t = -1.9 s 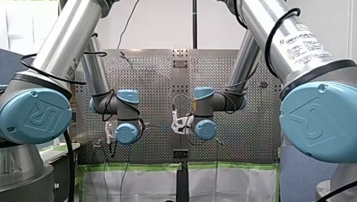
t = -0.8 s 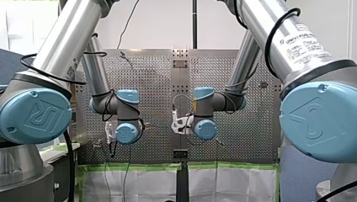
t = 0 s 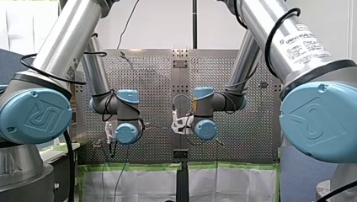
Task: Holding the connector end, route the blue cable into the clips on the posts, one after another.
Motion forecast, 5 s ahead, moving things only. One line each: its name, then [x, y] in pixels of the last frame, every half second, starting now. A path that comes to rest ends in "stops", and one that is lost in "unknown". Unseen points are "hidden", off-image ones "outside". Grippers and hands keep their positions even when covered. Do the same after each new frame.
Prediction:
blue cable: [129, 146] [131, 146] [130, 146] [130, 146] [130, 147] [130, 148] [129, 150] [128, 152] [128, 154] [128, 150] [127, 141]
robot's left gripper: [140, 123] [140, 123] [140, 123] [140, 123] [140, 123] [140, 123] [139, 130] [139, 136] [139, 137] [139, 133] [136, 125]
robot's right gripper: [190, 120] [190, 120] [190, 120] [190, 120] [190, 120] [190, 120] [191, 129] [191, 130] [191, 130] [189, 127] [185, 110]

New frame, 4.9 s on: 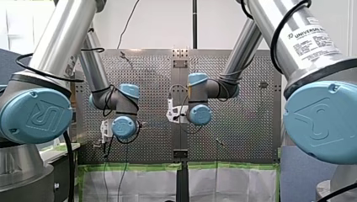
blue cable: [127, 143] [128, 133] [128, 123] [126, 115] [124, 109] [123, 107] [119, 105] [116, 104] [111, 101] [106, 101] [105, 101]
robot's left gripper: [136, 126] [136, 116] [136, 101] [135, 88] [132, 79] [130, 72] [125, 73] [123, 68] [119, 60] [114, 59] [116, 59]
robot's right gripper: [185, 113] [181, 92] [178, 78] [174, 74] [173, 61] [170, 67] [166, 66] [159, 54] [159, 52] [157, 60] [152, 48]

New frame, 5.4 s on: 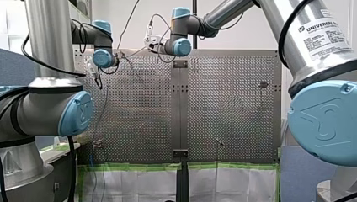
blue cable: [107, 100] [106, 98] [104, 97] [102, 99] [100, 100] [98, 100] stops
robot's left gripper: [116, 59] [116, 55] [115, 51] [113, 53] [111, 53] [110, 55] [112, 55] [114, 53] [114, 50] [113, 53] [113, 54]

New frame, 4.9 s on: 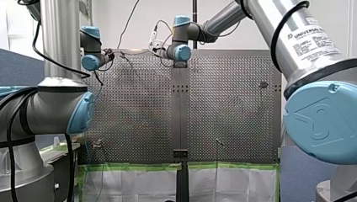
blue cable: [97, 99] [98, 99] [103, 100] [105, 100] [105, 100] [104, 100] [106, 100] [108, 100] stops
robot's left gripper: [113, 53] [114, 50] [118, 53] [117, 57] [116, 57] [113, 57] [114, 57] [115, 61] [119, 63] [116, 61] [117, 55]
robot's right gripper: [156, 50] [156, 53] [158, 53] [161, 54] [164, 54] [164, 55] [164, 55] [164, 55] [164, 55] stops

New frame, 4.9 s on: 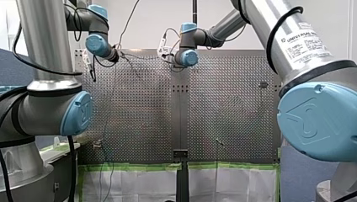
robot's left gripper: [116, 56] [120, 62] [119, 60] [120, 52] [120, 50] [120, 50] [119, 50] [123, 50] [128, 55] [131, 54] [133, 61]

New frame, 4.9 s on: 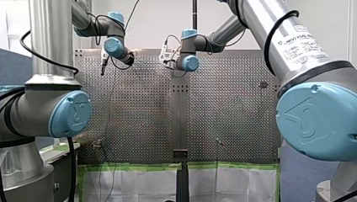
robot's left gripper: [133, 59] [135, 58] [135, 54] [136, 60] [135, 58] [136, 56] [136, 56] [141, 63] [147, 71] [155, 77] [157, 91]
robot's right gripper: [168, 63] [168, 63] [168, 64] [167, 64] [167, 65] [167, 65] [167, 65] [168, 68] [171, 77] [177, 90] [180, 96]

